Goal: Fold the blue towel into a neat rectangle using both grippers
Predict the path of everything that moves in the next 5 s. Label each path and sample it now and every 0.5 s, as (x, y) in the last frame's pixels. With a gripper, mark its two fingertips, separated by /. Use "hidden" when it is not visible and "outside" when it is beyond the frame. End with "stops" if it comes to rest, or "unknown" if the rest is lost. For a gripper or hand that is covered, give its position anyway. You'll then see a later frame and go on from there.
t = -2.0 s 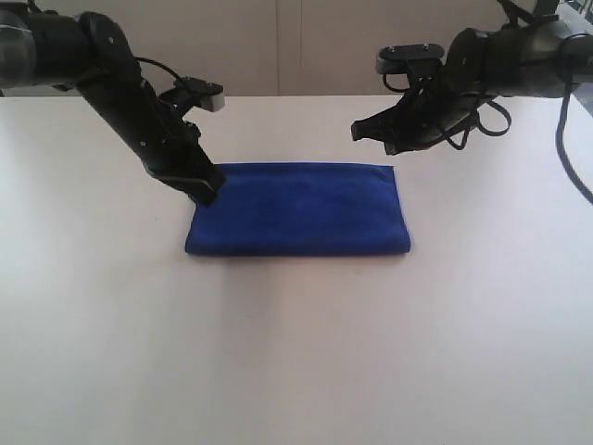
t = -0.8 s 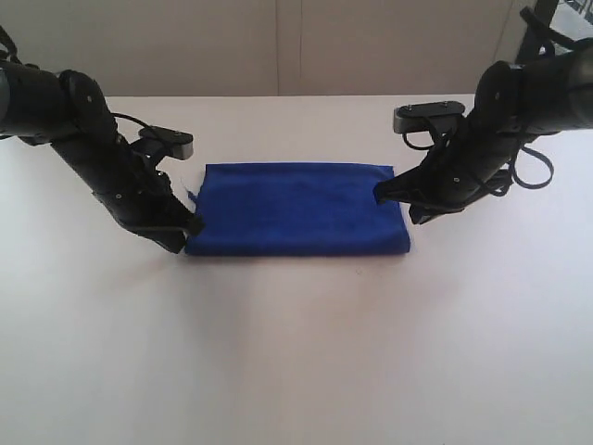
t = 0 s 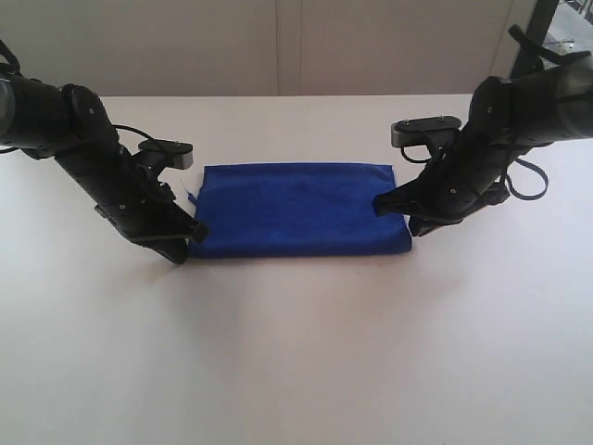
robot's left gripper: (181, 259)/(183, 260) (179, 259)/(182, 259) (180, 253)/(182, 254) (180, 249)/(182, 250) (179, 247)/(182, 248) (176, 258)/(179, 259) (182, 263)/(185, 264) (170, 261)/(173, 262) (169, 259)/(172, 260) (169, 258)/(171, 259) (167, 251)/(170, 252)
robot's right gripper: (414, 231)/(414, 231) (414, 241)/(414, 241) (413, 245)/(413, 245) (413, 249)/(413, 249) (410, 254)/(411, 254) (420, 235)/(420, 235) (419, 231)/(419, 231) (421, 229)/(421, 229) (418, 243)/(418, 243) (412, 249)/(412, 249) (417, 238)/(417, 238)

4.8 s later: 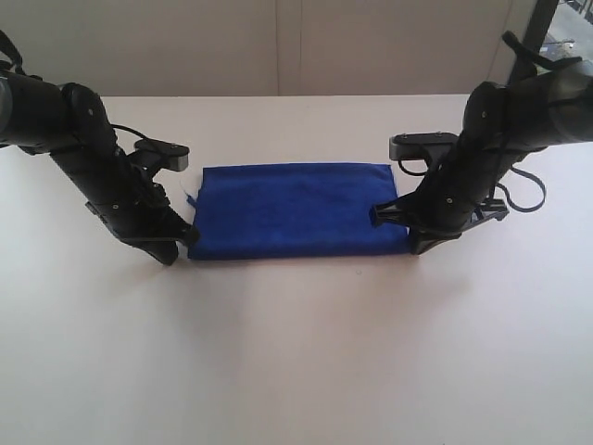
robot's left gripper: (169, 258)/(171, 259) (136, 221)/(139, 222) (105, 180)/(109, 180) (27, 144)/(32, 144) outside outside stops
robot's right gripper: (412, 249)/(412, 249) (431, 205)/(432, 205) (465, 187)/(465, 187) (533, 143)/(533, 143) outside outside outside outside outside outside outside

